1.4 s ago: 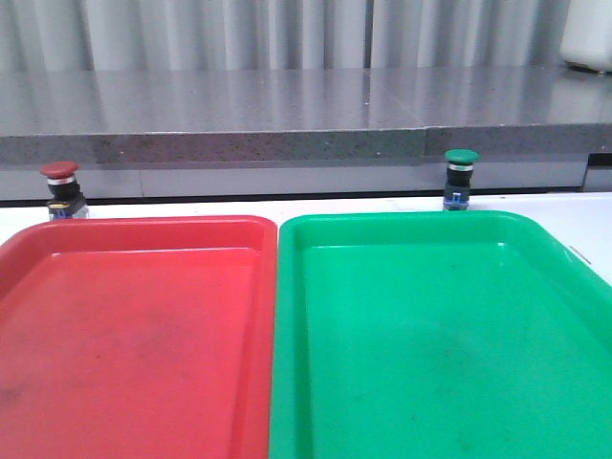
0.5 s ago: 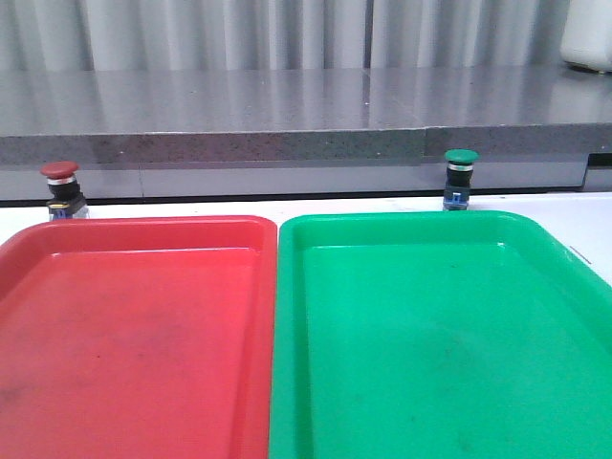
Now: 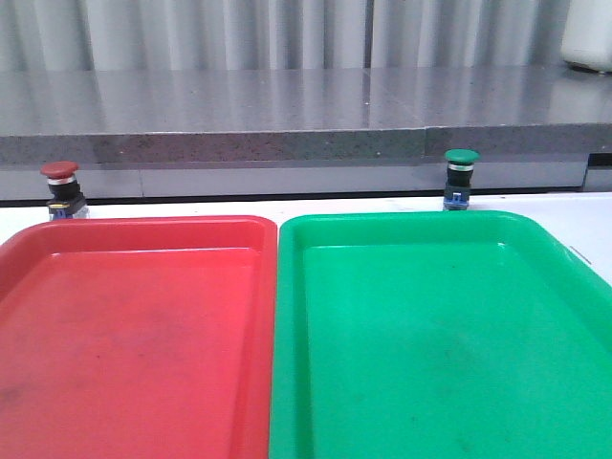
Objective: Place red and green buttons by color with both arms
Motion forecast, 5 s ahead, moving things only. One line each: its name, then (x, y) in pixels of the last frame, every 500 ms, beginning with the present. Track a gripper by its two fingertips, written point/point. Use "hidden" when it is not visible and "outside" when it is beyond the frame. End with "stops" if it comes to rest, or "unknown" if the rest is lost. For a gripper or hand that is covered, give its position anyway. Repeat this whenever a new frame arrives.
red push button: (64, 191) (64, 191) (64, 191) (64, 191) (64, 191) (64, 191) (62, 184) (48, 139) (25, 87) (37, 171) (60, 244)
robot's left gripper: outside outside outside outside outside (19, 165)/(78, 158) (60, 207)/(111, 200) (73, 199)/(103, 194) (13, 57)/(50, 52) (65, 141)/(107, 139) (103, 231)/(142, 232)

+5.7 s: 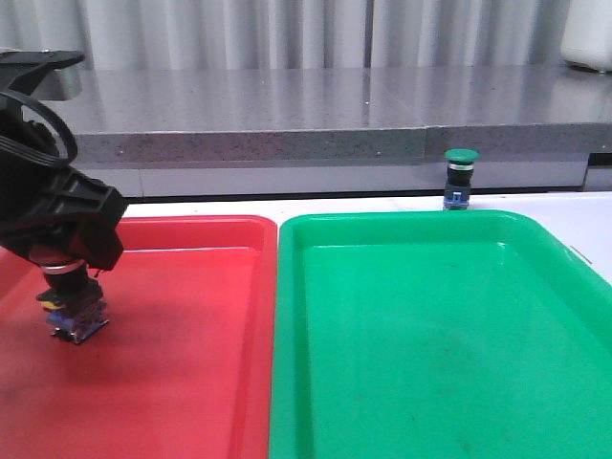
green push button: (460, 181) (460, 181) (460, 181) (460, 181) (460, 181) (460, 181) (460, 181) (463, 152) (468, 95) (498, 96) (510, 234)
robot's left gripper: (113, 291)/(159, 295) (61, 186)/(131, 186) outside outside stops
robot's right gripper: outside outside outside outside outside outside (466, 104)/(526, 103) (443, 171)/(472, 170) (447, 80)/(479, 79) (473, 65)/(513, 58) (480, 225)/(519, 213)

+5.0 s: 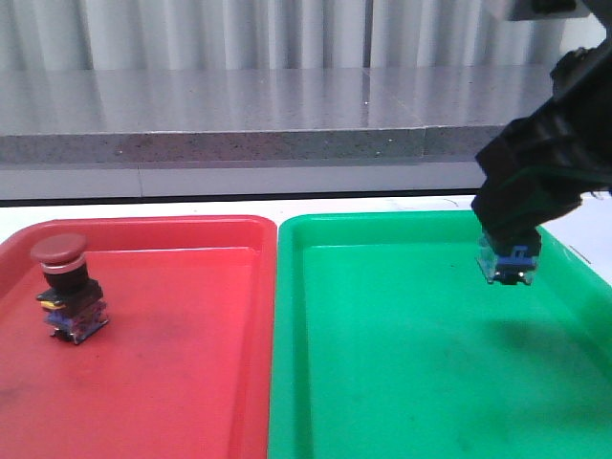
green push button: (511, 229) (499, 281) (497, 286) stops
robot's right gripper: (484, 219)/(523, 206) (468, 281)/(505, 267) (456, 289)/(511, 270) (470, 205)/(537, 186) (588, 69)/outside outside outside outside stops

